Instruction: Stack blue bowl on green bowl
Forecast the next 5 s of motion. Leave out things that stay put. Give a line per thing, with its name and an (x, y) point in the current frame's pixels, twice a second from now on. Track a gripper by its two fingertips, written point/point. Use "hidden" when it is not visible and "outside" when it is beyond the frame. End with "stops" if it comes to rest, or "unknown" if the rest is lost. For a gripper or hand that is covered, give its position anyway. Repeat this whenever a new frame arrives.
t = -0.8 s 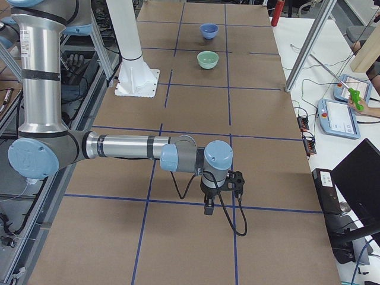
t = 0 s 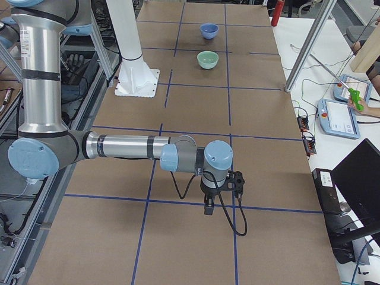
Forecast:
blue bowl: (209, 31) (209, 31) (209, 31) (209, 31) (209, 30) (208, 28) (207, 25) (213, 14) (216, 14) (212, 30) (209, 46)
right gripper: outside outside (215, 18)/(215, 15) (212, 25)/(212, 22) (210, 29)/(210, 26) (209, 25)/(209, 24) (208, 22)/(208, 21) (213, 10)/(213, 9) (215, 10)/(215, 9) (211, 26)/(211, 25) (207, 43)/(207, 41)

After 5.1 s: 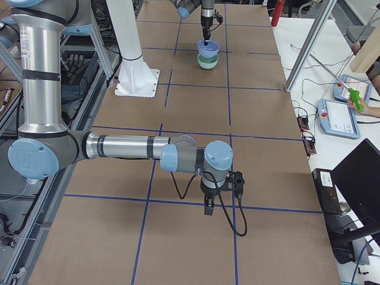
blue bowl: (208, 49) (208, 53) (208, 56) stops
right gripper: (206, 45)/(206, 43) (207, 47)/(207, 44) (207, 48)/(207, 44) (213, 32)/(213, 29) (218, 17)/(218, 14) outside outside outside outside outside outside

